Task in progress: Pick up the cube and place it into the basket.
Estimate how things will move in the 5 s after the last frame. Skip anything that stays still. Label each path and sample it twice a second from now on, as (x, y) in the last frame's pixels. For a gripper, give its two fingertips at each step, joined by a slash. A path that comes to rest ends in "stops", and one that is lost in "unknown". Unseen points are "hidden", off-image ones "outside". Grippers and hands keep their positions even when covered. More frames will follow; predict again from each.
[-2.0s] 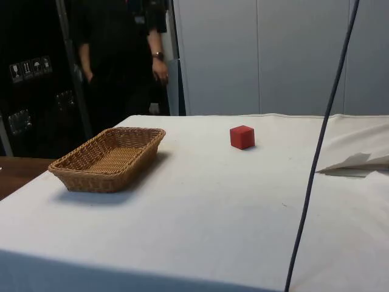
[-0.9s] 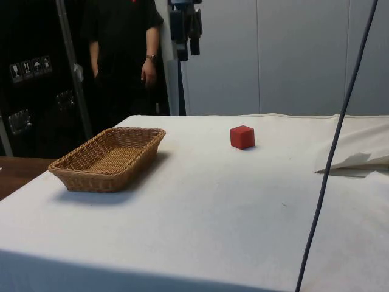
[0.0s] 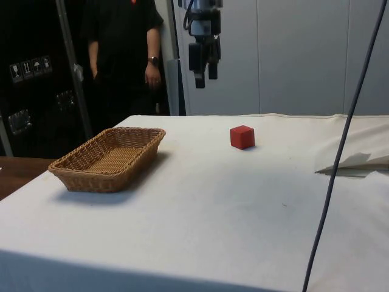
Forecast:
red cube: (242, 137) (242, 137) (242, 137) (242, 137) (242, 137) (242, 137) (242, 137) (242, 137) (242, 137) (242, 137) (235, 132)
black robot gripper: (200, 87)/(213, 78) (202, 102)/(217, 92) (209, 111)/(226, 100) (218, 120)/(236, 108) (229, 130)/(247, 116) (232, 136)/(251, 122) (234, 142)/(253, 127) (233, 143)/(252, 129) (232, 143)/(252, 128) (234, 142)/(250, 129) (229, 138)/(242, 126)

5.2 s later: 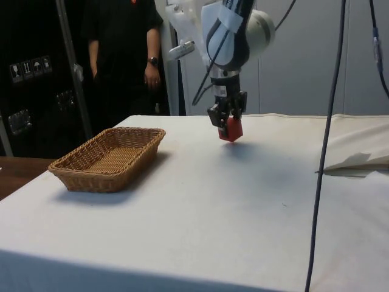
red cube: (230, 130) (213, 123) (196, 116) (180, 108) (163, 104) (143, 105) (127, 115) (118, 126) (115, 141) (114, 147) (113, 150)
black robot gripper: (224, 135)/(237, 123) (206, 129)/(220, 117) (189, 121)/(204, 109) (172, 113)/(188, 101) (155, 109)/(171, 97) (134, 111)/(151, 99) (117, 121)/(135, 108) (108, 133)/(126, 120) (106, 149)/(124, 134) (103, 149)/(126, 135) (101, 145)/(129, 132)

